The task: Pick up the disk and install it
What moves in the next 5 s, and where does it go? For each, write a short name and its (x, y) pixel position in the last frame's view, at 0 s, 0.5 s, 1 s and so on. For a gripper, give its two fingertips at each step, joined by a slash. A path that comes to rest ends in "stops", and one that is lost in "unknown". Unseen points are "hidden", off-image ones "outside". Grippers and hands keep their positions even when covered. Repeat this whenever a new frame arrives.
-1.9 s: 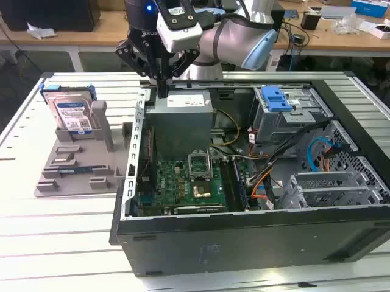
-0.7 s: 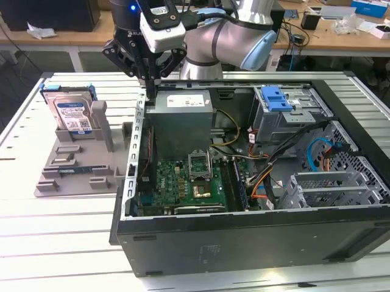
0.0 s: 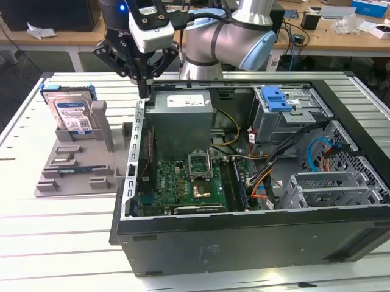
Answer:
black robot gripper: (142, 98)/(147, 97) (137, 98)/(142, 97) (131, 98)/(136, 97) (124, 98)/(129, 97) (120, 98)/(125, 97) (114, 98)/(119, 98) (108, 99)/(113, 98) (102, 99)/(107, 98) (98, 99)/(103, 98) (92, 99)/(97, 98) (86, 99)/(91, 98)

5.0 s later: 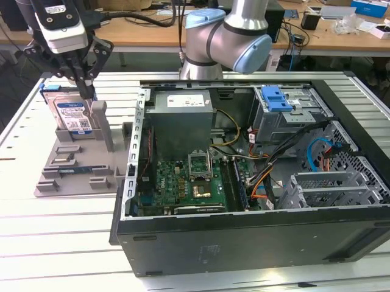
black robot gripper: (86, 99)/(91, 98) (81, 99)/(86, 98) (76, 99)/(81, 98) (71, 99)/(76, 98) (66, 99)/(70, 98) (60, 99)/(65, 98) (56, 98)/(60, 98) (52, 97)/(57, 96) (50, 94)/(55, 94) (49, 92)/(54, 91) (45, 92)/(50, 91)

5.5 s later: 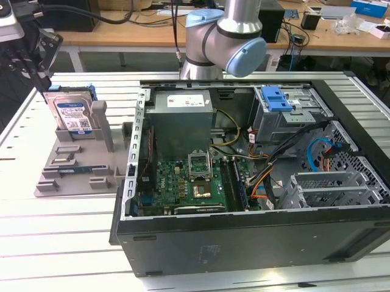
black robot gripper: (41, 92)/(46, 91) (38, 91)/(43, 91) (35, 90)/(40, 90) (32, 90)/(37, 89) (29, 89)/(34, 89) (26, 89)/(30, 88) (26, 88)/(31, 87) stops

